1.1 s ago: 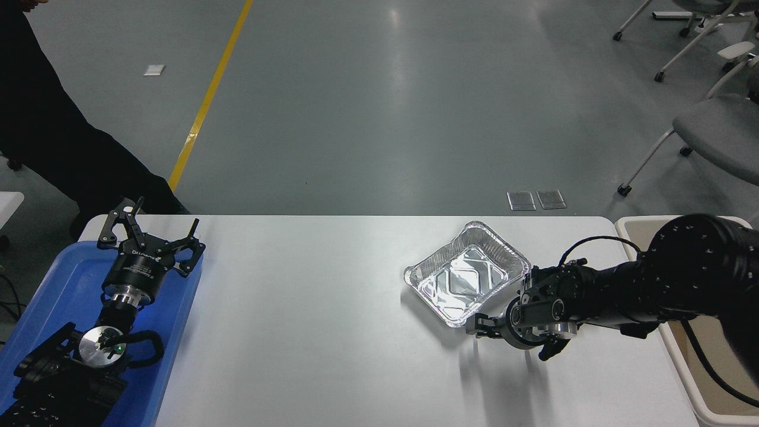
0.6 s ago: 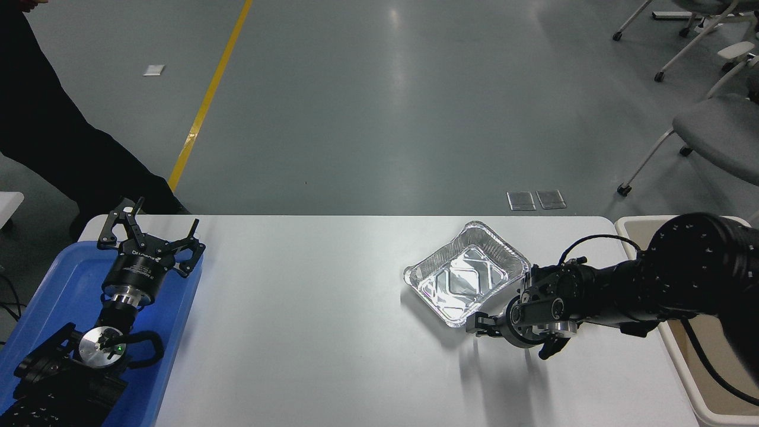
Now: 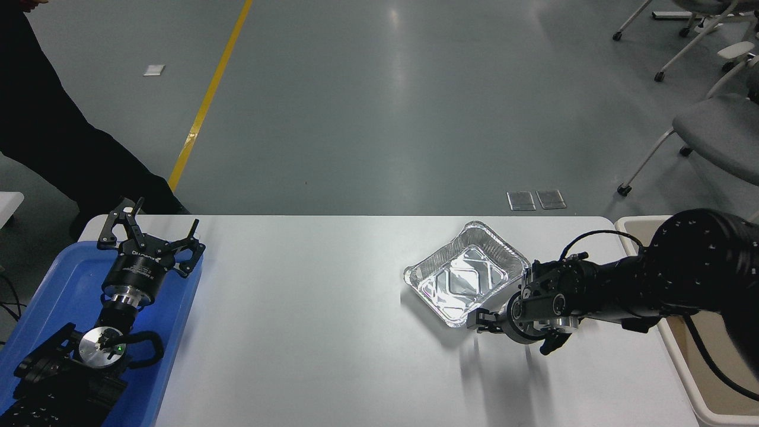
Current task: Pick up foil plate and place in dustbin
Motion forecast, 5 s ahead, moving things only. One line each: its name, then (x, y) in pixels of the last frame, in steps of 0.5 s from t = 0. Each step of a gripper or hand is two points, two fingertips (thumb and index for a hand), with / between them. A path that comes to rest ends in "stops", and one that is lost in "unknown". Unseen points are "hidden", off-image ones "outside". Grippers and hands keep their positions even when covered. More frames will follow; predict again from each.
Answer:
silver foil tray: (467, 274) (467, 274) (467, 274) (467, 274) (467, 274) (467, 274) (467, 274) (468, 277) (459, 280) (446, 261) (463, 223)
robot's right gripper: (483, 327)/(530, 334) (495, 324)/(545, 329) (506, 279)/(566, 283) (505, 241)/(570, 248) (488, 247)/(540, 267) (472, 284)/(510, 312) (478, 283)/(501, 310) (489, 304)/(489, 305) (480, 308)/(480, 308) (471, 288)/(471, 288) (505, 238)/(505, 238)

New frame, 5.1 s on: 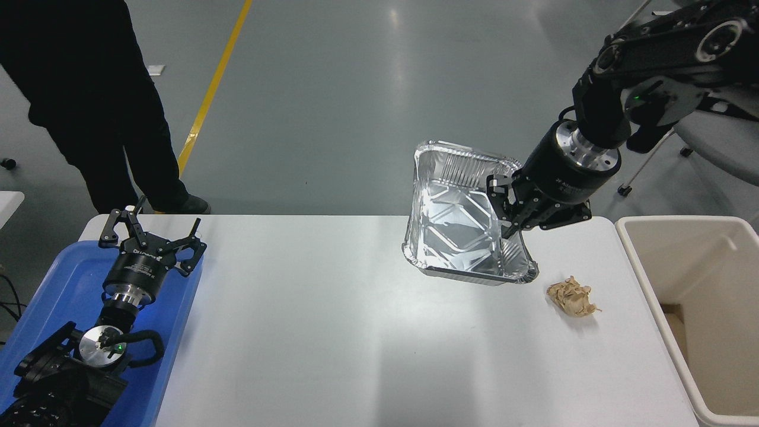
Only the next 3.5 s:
silver foil tray: (467, 215) (487, 202) (637, 204) (724, 265) (753, 286) (753, 292) (707, 335) (690, 367)
human hand: outside outside (28, 58)/(42, 56) (126, 72)/(141, 67) (126, 85)/(142, 80) (126, 88)/(141, 82) (204, 55)/(206, 60) (221, 39)/(219, 49)
robot's right gripper: (509, 232)/(509, 232) (544, 214)/(544, 214) (679, 234)/(679, 234) outside outside outside outside outside

